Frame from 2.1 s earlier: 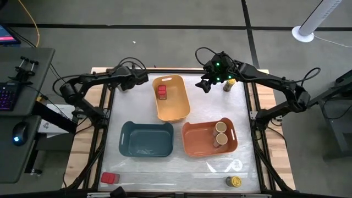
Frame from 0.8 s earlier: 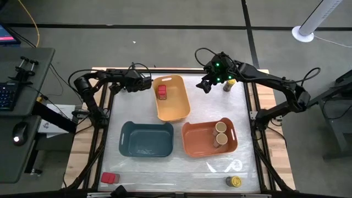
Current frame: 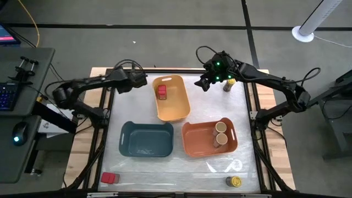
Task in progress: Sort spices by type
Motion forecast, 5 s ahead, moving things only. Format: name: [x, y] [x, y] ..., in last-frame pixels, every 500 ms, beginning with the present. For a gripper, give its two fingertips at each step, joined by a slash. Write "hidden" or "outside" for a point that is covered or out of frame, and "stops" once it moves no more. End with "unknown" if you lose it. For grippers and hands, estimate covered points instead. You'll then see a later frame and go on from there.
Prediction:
tan-lidded spice jar: hidden [161, 93] [193, 112] [207, 125] [209, 130] [210, 133] stops
robot's left gripper: [116, 78]/[124, 75] [156, 84]/[161, 88] [192, 106]/[194, 114] [212, 120]/[214, 129] [208, 122]/[210, 132] [210, 126]/[212, 135] [210, 127]/[212, 137] [211, 126]/[214, 137] [208, 122]/[209, 135] [183, 110]/[185, 123] [136, 127]/[139, 139]
robot's right gripper: [194, 84]/[200, 78] [195, 74]/[200, 70] [210, 68]/[214, 64] [217, 76]/[222, 70] [219, 76]/[223, 70] [219, 74]/[223, 70] [217, 74]/[222, 70] [217, 74]/[222, 70] [217, 75]/[222, 70] stops

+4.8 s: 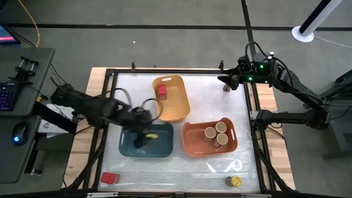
red-capped square spice bottle: [110, 178] [110, 178] hidden hidden hidden hidden hidden hidden hidden hidden [174, 86]
robot's left gripper: [150, 125]/[152, 138] [128, 145]/[130, 159] [110, 168]/[107, 183] [111, 172]/[108, 188] [113, 172]/[109, 187] [114, 170]/[110, 184] [114, 168]/[111, 182] [108, 177]/[107, 185] [141, 114]/[144, 120] [174, 81]/[179, 83] [168, 87]/[174, 87]

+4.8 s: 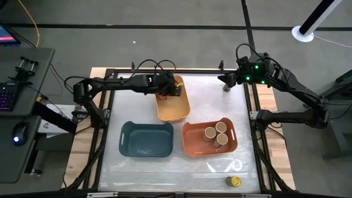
red-capped square spice bottle: [174, 86] hidden hidden [175, 97] [175, 97] [175, 97] [175, 97] [175, 97] [174, 97] [172, 95] [171, 94]
robot's left gripper: [170, 90]/[176, 90] [167, 89]/[173, 90] [166, 87]/[172, 87] [164, 86]/[172, 86] [169, 85]/[177, 88] [149, 91]/[158, 96] [139, 91]/[149, 96] [131, 92]/[141, 96] [133, 95]/[142, 101] [132, 97]/[142, 102] [134, 99]/[143, 105]
robot's right gripper: [218, 77]/[224, 74] [214, 79]/[221, 76] [212, 83]/[219, 79] [212, 83]/[219, 79] [212, 81]/[219, 77] [193, 85]/[198, 80] [176, 92]/[177, 92] [176, 96]/[176, 96] [179, 100]/[179, 100] [179, 97]/[179, 96] [176, 91]/[176, 91]

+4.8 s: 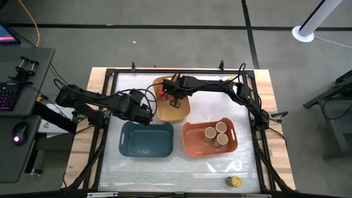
yellow-capped spice jar: [229, 84] [229, 84] [229, 84] [229, 84] [229, 84] [229, 84] [229, 84] [229, 85] [209, 98] [183, 115] [162, 129]
robot's left gripper: [133, 97]/[142, 103] [137, 102]/[145, 110] [138, 107]/[146, 116] [141, 108]/[149, 116] [158, 98]/[165, 107] [160, 105]/[166, 114] [159, 106]/[166, 115] [146, 97]/[153, 106] [122, 80]/[129, 88] [112, 73]/[121, 80] [117, 76]/[125, 82]
robot's right gripper: [179, 92]/[179, 92] [173, 90]/[173, 90] [176, 83]/[176, 83] [201, 67]/[201, 67] [232, 76]/[232, 76] [228, 79]/[235, 77] [225, 82]/[235, 80] [225, 84]/[233, 81] [225, 78]/[231, 76] [189, 92]/[192, 89] [163, 134]/[165, 126]

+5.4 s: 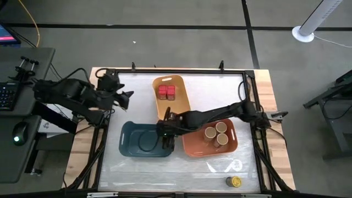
yellow-capped spice jar: [233, 182] [233, 182] [233, 182] [233, 182] [233, 182] hidden hidden hidden [174, 140] [171, 135] [172, 137]
dark teal plastic tray: [146, 139] [147, 139] [153, 141] stops
robot's left gripper: [125, 84]/[133, 91] [130, 90]/[138, 97] [129, 89]/[137, 97] [127, 90]/[134, 98] [127, 91]/[135, 100] [128, 92]/[135, 101] [128, 94]/[135, 103] [128, 93]/[135, 102] [128, 96]/[135, 105] [128, 98]/[135, 107] [143, 124]/[147, 134]
robot's right gripper: [163, 138]/[165, 130] [165, 133]/[169, 125] [165, 132]/[170, 121] [179, 136]/[181, 123] [225, 170]/[233, 159] [230, 182]/[243, 177] [230, 185]/[241, 180] [233, 189]/[240, 184] [182, 144]/[186, 138] [176, 137]/[179, 130] [177, 138]/[180, 131]

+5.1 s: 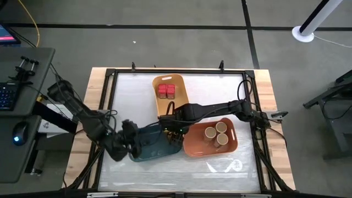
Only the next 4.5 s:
robot's left gripper: [146, 131]/[150, 140] [156, 139]/[160, 148] [163, 143]/[163, 144] [170, 143]/[170, 143] [171, 140]/[171, 140] [171, 140]/[171, 140] [171, 141]/[171, 141] [171, 142]/[171, 142] [165, 140]/[165, 140] [152, 123]/[152, 123]
robot's right gripper: [177, 139]/[180, 131] [176, 142]/[178, 134] [175, 142]/[178, 134] [175, 143]/[178, 135] [175, 144]/[178, 135] [175, 143]/[179, 134] [175, 143]/[179, 134] [176, 145]/[180, 132] [177, 141]/[180, 128] [186, 123]/[190, 109]

